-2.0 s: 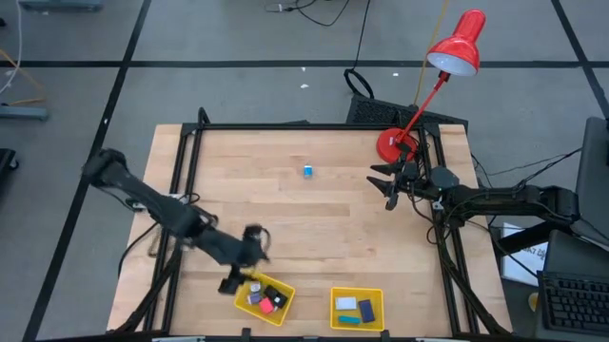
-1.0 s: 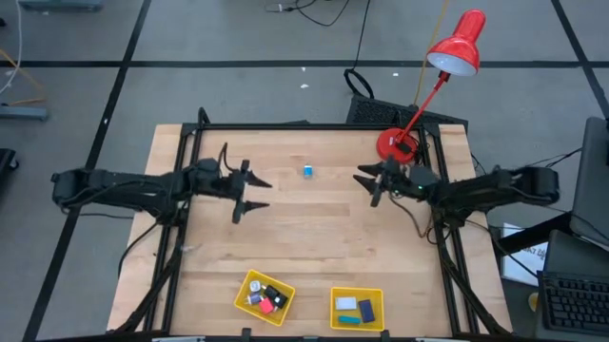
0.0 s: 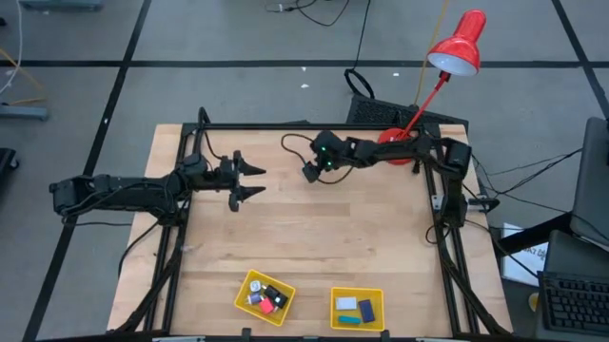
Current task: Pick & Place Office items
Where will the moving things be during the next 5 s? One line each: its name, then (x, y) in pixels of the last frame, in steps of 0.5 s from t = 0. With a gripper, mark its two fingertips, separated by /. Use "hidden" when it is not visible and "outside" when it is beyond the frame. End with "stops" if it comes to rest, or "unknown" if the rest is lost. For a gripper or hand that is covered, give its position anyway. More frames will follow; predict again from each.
small blue stamp with white cap: hidden (307, 172) hidden (305, 173) (305, 172) (305, 172) hidden hidden (311, 193) (311, 192) (305, 192)
robot's left gripper: (266, 172)/(266, 188) (267, 174)/(266, 190) (267, 174)/(266, 190) (267, 174)/(266, 190) (267, 174)/(266, 190) (267, 174)/(266, 190) (267, 174)/(266, 187) (278, 178)/(279, 189) (308, 179)/(312, 188) (313, 186)/(315, 192) (313, 188)/(314, 195)
robot's right gripper: (303, 168)/(314, 160) (303, 178)/(312, 170) (301, 189)/(304, 180) (302, 176)/(307, 165) (302, 175)/(307, 164) (301, 176)/(304, 169) (300, 177)/(301, 167) (305, 189)/(305, 178) (304, 193)/(305, 183) stops

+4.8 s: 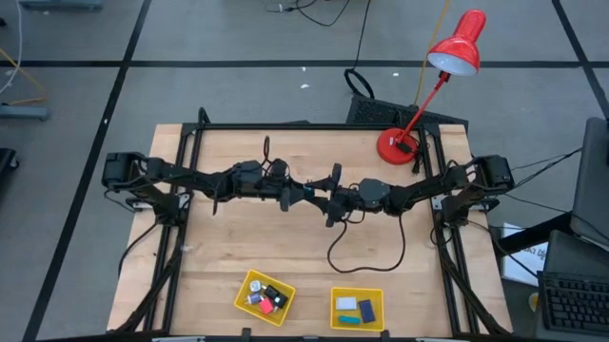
small blue stamp with white cap: (310, 192) (298, 192) (287, 232) (275, 272) (270, 293) (273, 289) stops
robot's left gripper: (313, 190)/(315, 194) (304, 188)/(305, 197) (286, 247)/(282, 258) (272, 286)/(267, 297) (276, 291)/(270, 303) (281, 280)/(274, 298) (275, 274)/(265, 293) (248, 202)/(243, 223) (230, 169)/(235, 187) stops
robot's right gripper: (304, 194)/(305, 184) (311, 193)/(315, 176) (339, 175)/(344, 162) (345, 174)/(350, 164) (345, 174)/(350, 164) (345, 175)/(350, 165) (345, 176)/(350, 165) (345, 176)/(350, 165) (344, 181)/(348, 170) (356, 175)/(358, 165) (371, 181)/(372, 170)

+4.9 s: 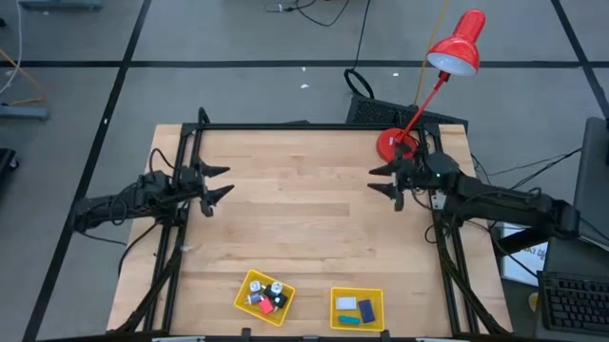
robot's right gripper: (369, 182)/(369, 171) (376, 190)/(376, 179) (377, 206)/(376, 194) (384, 201)/(384, 189) stops

